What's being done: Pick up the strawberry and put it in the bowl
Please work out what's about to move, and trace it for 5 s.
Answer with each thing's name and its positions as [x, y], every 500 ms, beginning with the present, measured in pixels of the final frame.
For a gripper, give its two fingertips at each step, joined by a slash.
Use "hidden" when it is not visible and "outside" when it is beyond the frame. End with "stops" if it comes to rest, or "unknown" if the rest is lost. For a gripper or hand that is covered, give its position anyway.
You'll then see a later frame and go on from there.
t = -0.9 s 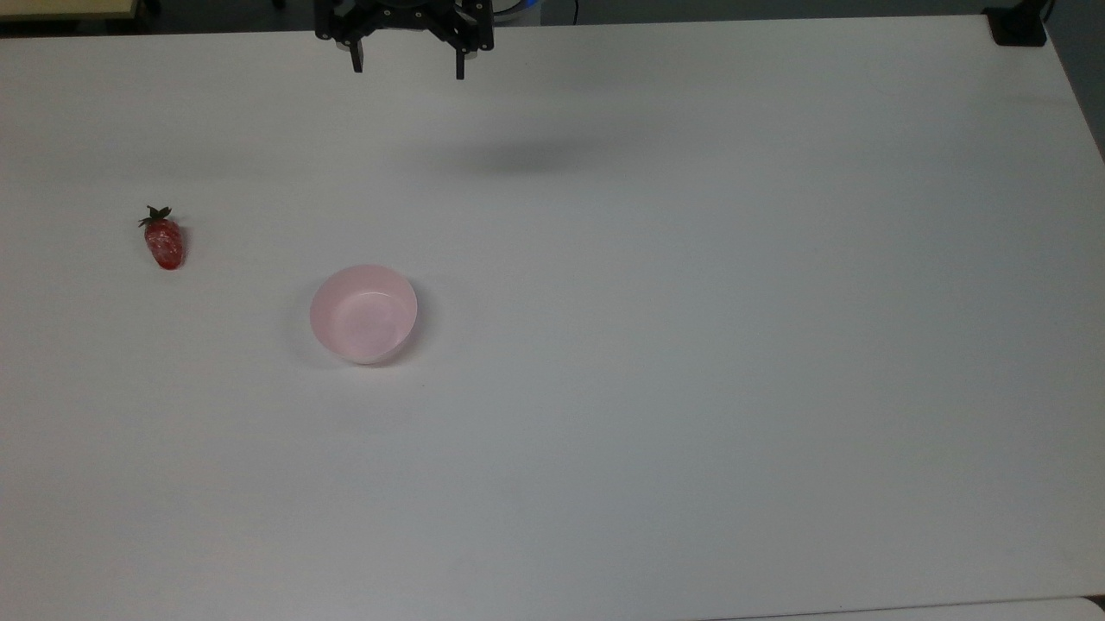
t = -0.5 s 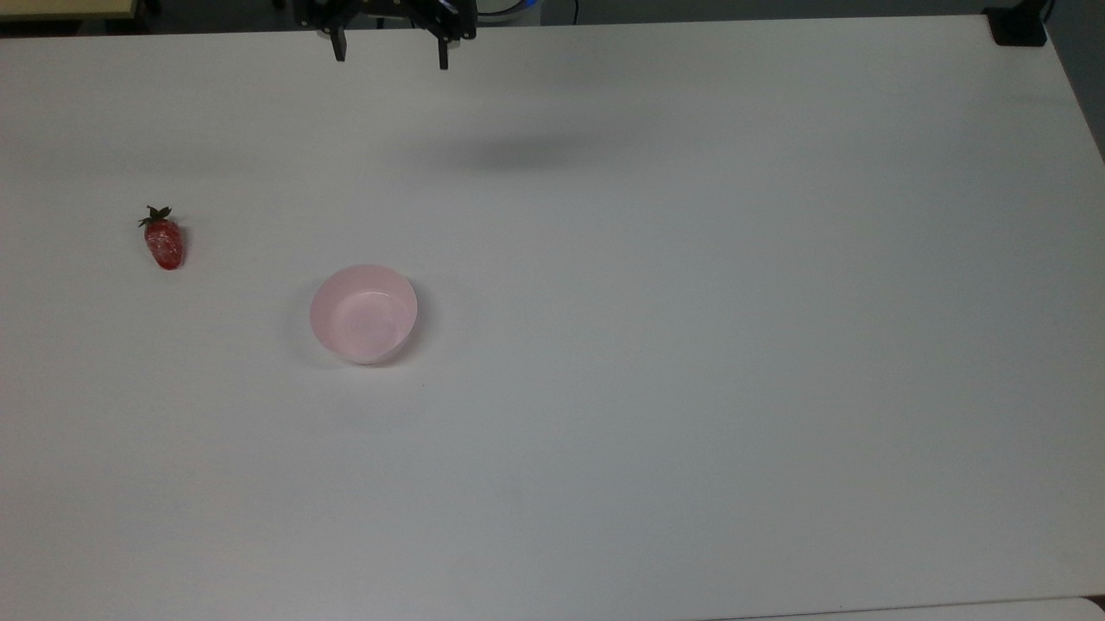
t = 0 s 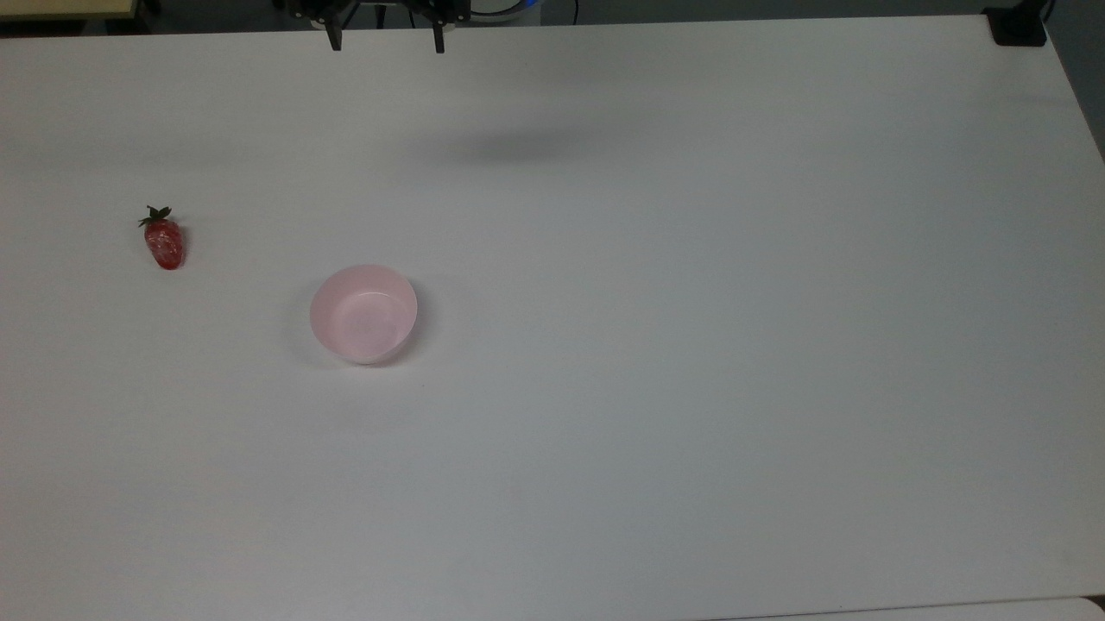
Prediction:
red strawberry: [162, 240] [162, 240] [162, 240] [162, 240] [162, 240] [163, 241] [163, 244] [157, 249] [160, 264] [274, 293] [372, 312]
gripper: [339, 40]/[433, 42] [241, 75]/[334, 78] [116, 147]/[203, 152] [112, 202]/[192, 205] [111, 227]/[190, 230] [137, 239]/[192, 240] [151, 243]/[190, 244] [150, 246]/[183, 246] [136, 263]/[170, 265] [263, 311]/[299, 310] [333, 300]/[380, 295]

